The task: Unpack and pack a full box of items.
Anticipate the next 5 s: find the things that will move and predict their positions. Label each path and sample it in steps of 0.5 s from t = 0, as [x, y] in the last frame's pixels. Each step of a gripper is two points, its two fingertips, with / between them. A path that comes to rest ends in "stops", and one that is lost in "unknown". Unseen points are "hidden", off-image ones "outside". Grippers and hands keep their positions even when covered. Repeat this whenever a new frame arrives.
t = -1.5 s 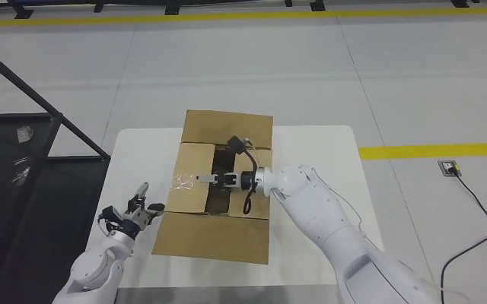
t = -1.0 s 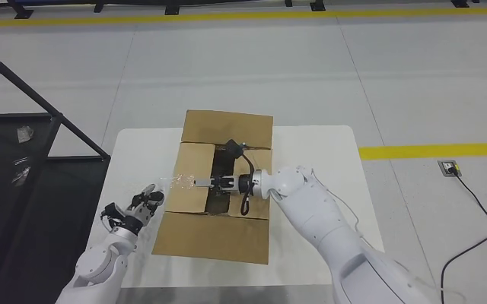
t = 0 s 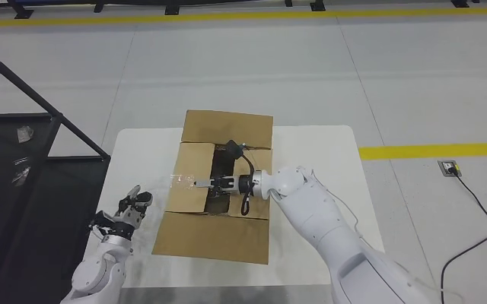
clear packing tape strip: [172, 183] [173, 183] [174, 182] [175, 182] [176, 182] [175, 182] [173, 182] [168, 181] [164, 180] [162, 180] [159, 179]
robot's left gripper: [148, 194]/[136, 184] [160, 200]/[149, 189] [143, 189]/[130, 179] [143, 197]/[131, 186] [164, 193]/[152, 182] [165, 186]/[156, 178] [153, 180]/[153, 180] [145, 180]/[145, 180] [140, 182]/[140, 181] [138, 182]/[137, 182] [130, 184]/[130, 184]
robot's right gripper: [194, 182]/[207, 187] [194, 183]/[208, 188] [194, 185]/[208, 189] [195, 184]/[209, 188] [196, 183]/[209, 188] [196, 183]/[210, 188] [196, 183]/[210, 188] [196, 182]/[211, 187] [193, 181]/[207, 185] [197, 182]/[198, 182] [198, 181]/[198, 181]

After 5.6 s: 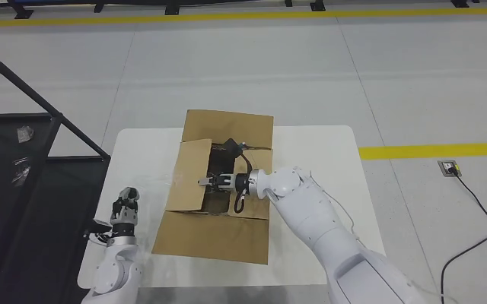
robot's left gripper: [128, 187]/[127, 187] [137, 190]/[127, 185] [135, 192]/[125, 187] [136, 190]/[126, 184] [136, 187]/[126, 182] [136, 187]/[126, 181] [137, 187]/[127, 181] [137, 187]/[128, 181] [136, 188]/[126, 182] [139, 189]/[129, 182] [143, 189]/[133, 182]
robot's right gripper: [198, 181]/[198, 181] [198, 182]/[198, 182] [197, 176]/[205, 178] [196, 166]/[222, 165] [189, 170]/[218, 161] [180, 173]/[217, 150] [173, 189]/[205, 155] [148, 211]/[163, 166] [152, 204]/[161, 164] [157, 192]/[161, 172] [156, 191]/[162, 171]

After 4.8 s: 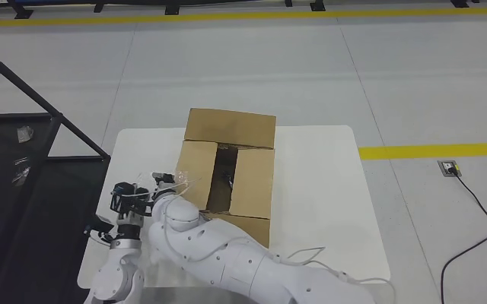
robot's left gripper: [142, 189]/[132, 182] [141, 190]/[131, 183] [136, 190]/[125, 183] [134, 191]/[123, 184] [134, 191]/[124, 184] [133, 190]/[123, 184] [133, 192]/[123, 184] [135, 192]/[125, 184] stops
robot's right gripper: [157, 192]/[162, 172] [156, 189]/[161, 171] [152, 193]/[158, 172] [142, 195]/[151, 173] [148, 193]/[153, 177] [152, 184]/[152, 183] [155, 175]/[160, 167] [162, 173]/[162, 173] [165, 175]/[166, 175] [169, 180]/[169, 180] [165, 177]/[165, 177]

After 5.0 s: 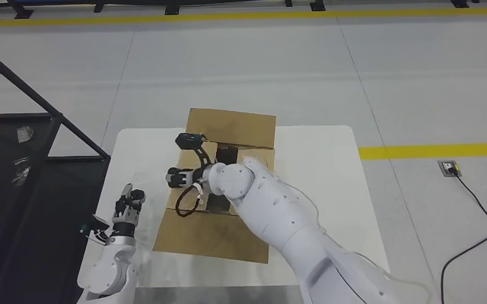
robot's left gripper: [138, 192]/[127, 183] [138, 192]/[127, 183] [143, 192]/[133, 183] [139, 192]/[127, 183] [135, 194]/[123, 184] [126, 196]/[113, 187] [143, 215]/[120, 197] [155, 234]/[137, 212] [167, 246]/[147, 224] [176, 242]/[151, 219] [183, 204]/[152, 177]
robot's right gripper: [165, 177]/[165, 177] [168, 176]/[168, 176] [171, 173]/[171, 173] [173, 176]/[174, 176] [171, 176]/[171, 176] [166, 167]/[166, 167] [173, 174]/[174, 174] [177, 193]/[202, 178] [211, 180]/[226, 162] [221, 172]/[235, 155] [244, 158]/[256, 146]

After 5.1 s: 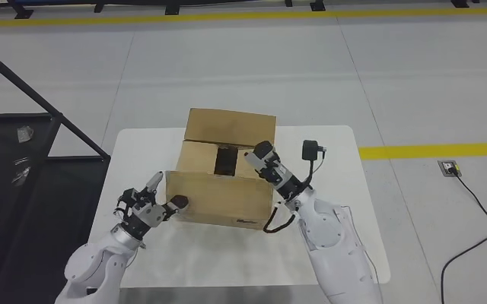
robot's left gripper: [186, 200]/[158, 172] [191, 190]/[166, 162] [192, 189]/[167, 161] [192, 189]/[167, 161] [192, 190]/[168, 162] [193, 192]/[168, 164] [181, 187]/[150, 161] [134, 195]/[99, 172] [153, 205]/[123, 180] [167, 195]/[136, 173] [147, 172]/[104, 162]
robot's right gripper: [247, 156]/[259, 145] [274, 107]/[286, 121] [270, 114]/[280, 133] [271, 114]/[276, 133] [274, 113]/[274, 133] [259, 135]/[258, 151] [255, 148]/[261, 169] stops

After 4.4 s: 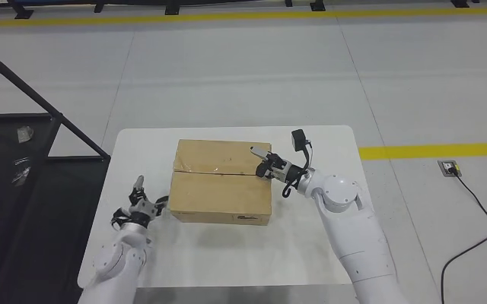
clear packing tape strip: [157, 179] [156, 176] [154, 172] [153, 169] [155, 164] [161, 162] [169, 163] [178, 164] [187, 166] [196, 167] [202, 169]
robot's left gripper: [168, 199]/[139, 175] [152, 177]/[111, 165] [137, 164]/[89, 156] [136, 160]/[84, 153] [142, 156]/[92, 151] [158, 155]/[119, 154] [167, 157]/[136, 157] [178, 155]/[158, 154] [197, 154]/[189, 150] [210, 155]/[209, 151] [224, 157]/[229, 153]
robot's right gripper: [252, 147]/[259, 168] [252, 147]/[259, 168] [252, 147]/[259, 168] [252, 147]/[259, 168] [251, 149]/[258, 170] [245, 163]/[253, 183] [258, 153]/[255, 172] [253, 146]/[255, 170] [252, 151]/[255, 175] [273, 144]/[264, 165] [305, 156]/[284, 172]

